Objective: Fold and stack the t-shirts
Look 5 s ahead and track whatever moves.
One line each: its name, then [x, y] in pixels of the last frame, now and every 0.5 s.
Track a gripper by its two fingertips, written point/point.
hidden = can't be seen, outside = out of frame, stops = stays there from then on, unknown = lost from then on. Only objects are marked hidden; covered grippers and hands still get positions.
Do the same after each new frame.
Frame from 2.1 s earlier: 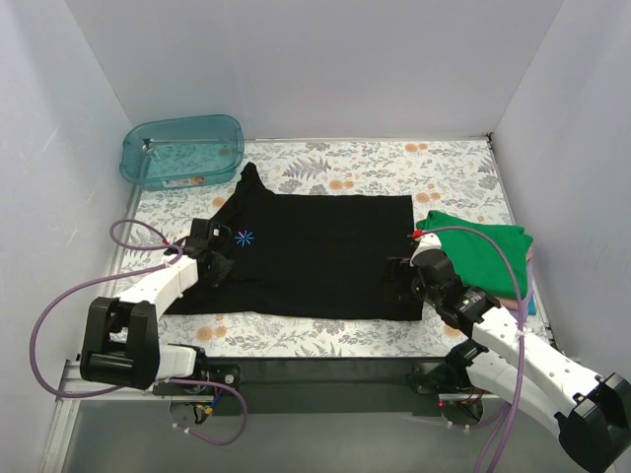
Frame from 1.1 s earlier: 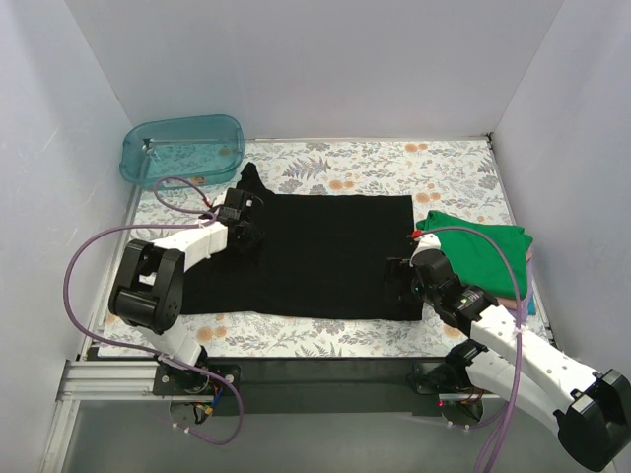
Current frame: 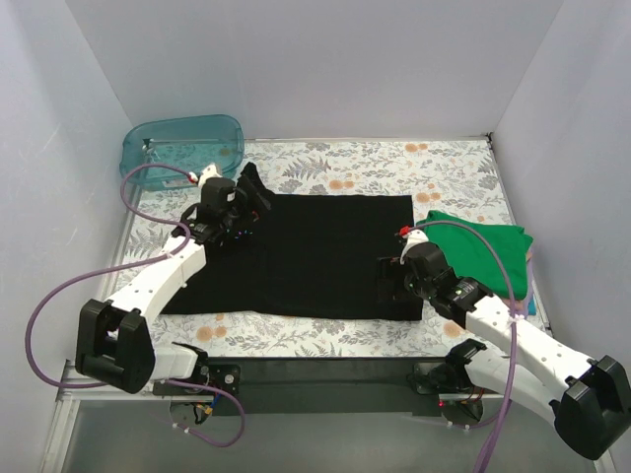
black t-shirt: [303, 255] [303, 255] [303, 255] [303, 255] [297, 267] [294, 274] stops
robot's left gripper: [241, 221]/[268, 203] [240, 242]/[267, 225] [246, 222]/[272, 205] [222, 274]/[245, 250] [206, 309]/[223, 278] [204, 270]/[225, 238] [218, 202]/[247, 187] [230, 187]/[241, 184] [239, 186]/[241, 186] [250, 178]/[251, 179] [250, 186]/[252, 187]
robot's right gripper: [371, 288]/[400, 283] [369, 290]/[398, 284] [366, 286]/[395, 279] [352, 299]/[381, 291] [347, 309]/[375, 301] [351, 302]/[380, 293] [360, 270]/[391, 265] [362, 269]/[393, 264] [367, 241]/[398, 239] [373, 221]/[403, 221] [376, 210]/[401, 211]

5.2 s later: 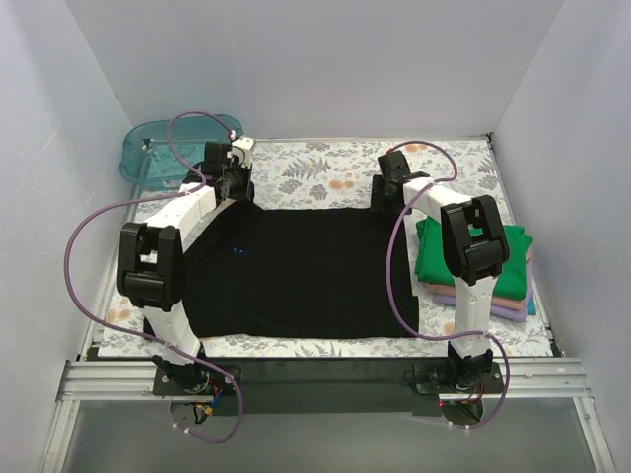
black t-shirt: [294, 274] [292, 275] [288, 278] [285, 286] [284, 293] [285, 296] [286, 296] [287, 297] [287, 297] [293, 284] [292, 280]
robot's left gripper: [250, 191]/[251, 192] [238, 205]/[240, 205] [218, 215]/[220, 214] [198, 237]/[200, 235] [192, 255]/[194, 254] [195, 290]/[196, 288] [191, 317]/[209, 296] [211, 289]/[235, 262] [218, 286]/[240, 259] [230, 253]/[253, 230] [206, 238]/[227, 220]
robot's right gripper: [377, 210]/[398, 212] [389, 214]/[389, 214] [398, 233]/[398, 233] [395, 258]/[395, 258] [398, 267]/[398, 267] [401, 269]/[401, 269] [393, 288]/[409, 287] [366, 276]/[392, 268] [363, 295]/[390, 289] [371, 290]/[399, 291] [374, 291]/[403, 292]

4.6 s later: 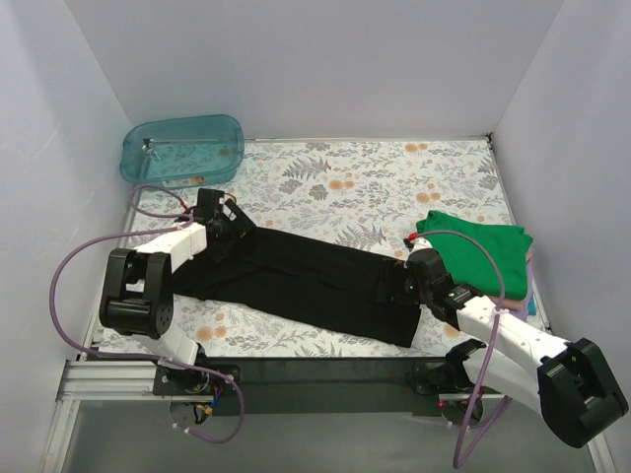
robot's left gripper: [230, 253]/[253, 230] [206, 238]/[227, 220] [219, 238]/[221, 236] [184, 211]/[201, 198] [208, 237]/[231, 213] [248, 247]/[258, 239] [233, 252]/[243, 245] [235, 245]/[245, 237] [242, 242]/[243, 241] stops

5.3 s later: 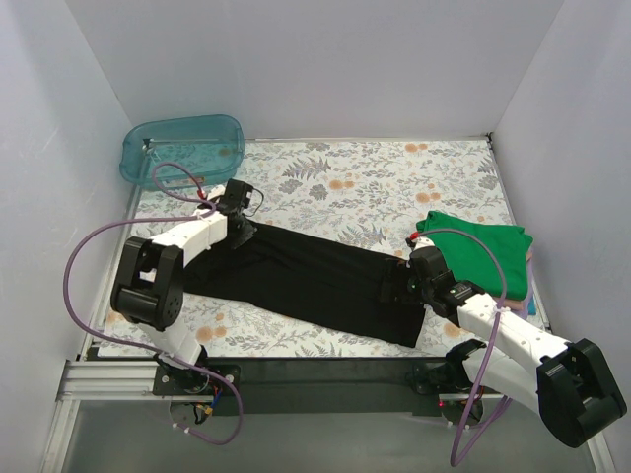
black t-shirt: [294, 280] [294, 280] [294, 280] [294, 280] [296, 283] [298, 285] [299, 287] [299, 287] [299, 287] [329, 268] [333, 251]
robot's left gripper: [244, 241]/[245, 240] [247, 246]/[249, 245] [246, 280]/[252, 275] [236, 271]/[263, 249] [244, 268]/[272, 250] [236, 283]/[264, 263] [256, 279]/[283, 260] [245, 290]/[272, 269] [229, 274]/[254, 251] [285, 219]/[312, 206] [332, 177]/[357, 166]
robot's right gripper: [377, 291]/[406, 293] [377, 291]/[406, 293] [377, 291]/[406, 292] [377, 292]/[406, 293] [377, 293]/[406, 293] [378, 294]/[406, 294] [379, 301]/[407, 299] [375, 289]/[404, 285] [367, 290]/[395, 286] [351, 318]/[375, 310] [321, 332]/[345, 321]

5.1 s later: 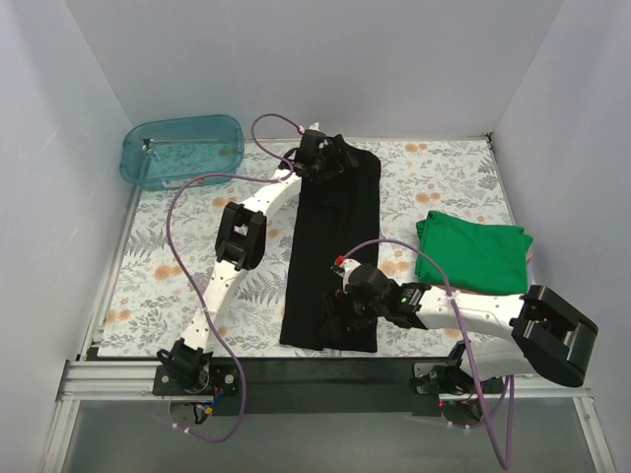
black t-shirt: [333, 248] [321, 240] [320, 239] [320, 239] [320, 239] [321, 248] [322, 254] [321, 238] [321, 222] [321, 215] [321, 212]
robot's left gripper: [331, 177]/[355, 165] [307, 169]/[329, 154] [280, 188]/[309, 173] [267, 322]/[297, 308] [281, 332]/[289, 328] [286, 337]/[288, 336] [289, 344]/[291, 343] [299, 300]/[301, 299] [289, 250]/[291, 248] [283, 226]/[285, 224] [271, 224]/[296, 207]
robot's right gripper: [320, 333]/[344, 322] [322, 341]/[343, 324] [355, 314]/[384, 307] [365, 320]/[395, 317] [364, 324]/[378, 323] [363, 334]/[363, 334] [365, 347]/[365, 347] [359, 300]/[359, 300] [356, 246]/[356, 246] [358, 219]/[358, 219] [344, 209]/[366, 208]

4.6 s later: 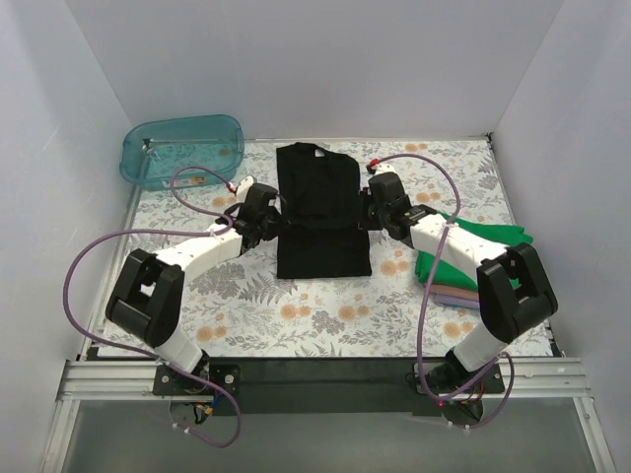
black t-shirt: [321, 214] [321, 212] [321, 212] [321, 212] [321, 212] [321, 212] [321, 218] [323, 261] [325, 277] [328, 257] [331, 239]
robot's left gripper: [283, 225]/[285, 223] [271, 223]/[296, 206] [250, 265]/[275, 246] [255, 279]/[279, 259] [272, 274]/[286, 263] [283, 271]/[285, 270] [281, 275]/[282, 273] [273, 328]/[274, 327] [271, 338]/[272, 336] [281, 285]/[282, 283] [291, 215]/[293, 214]
robot's right gripper: [358, 218]/[358, 218] [342, 208]/[367, 207] [315, 236]/[340, 228] [300, 206]/[324, 200] [343, 236]/[370, 231] [362, 271]/[383, 270] [365, 276]/[366, 276] [360, 347]/[360, 347] [364, 355]/[364, 355] [367, 299]/[367, 299] [395, 229]/[395, 229]

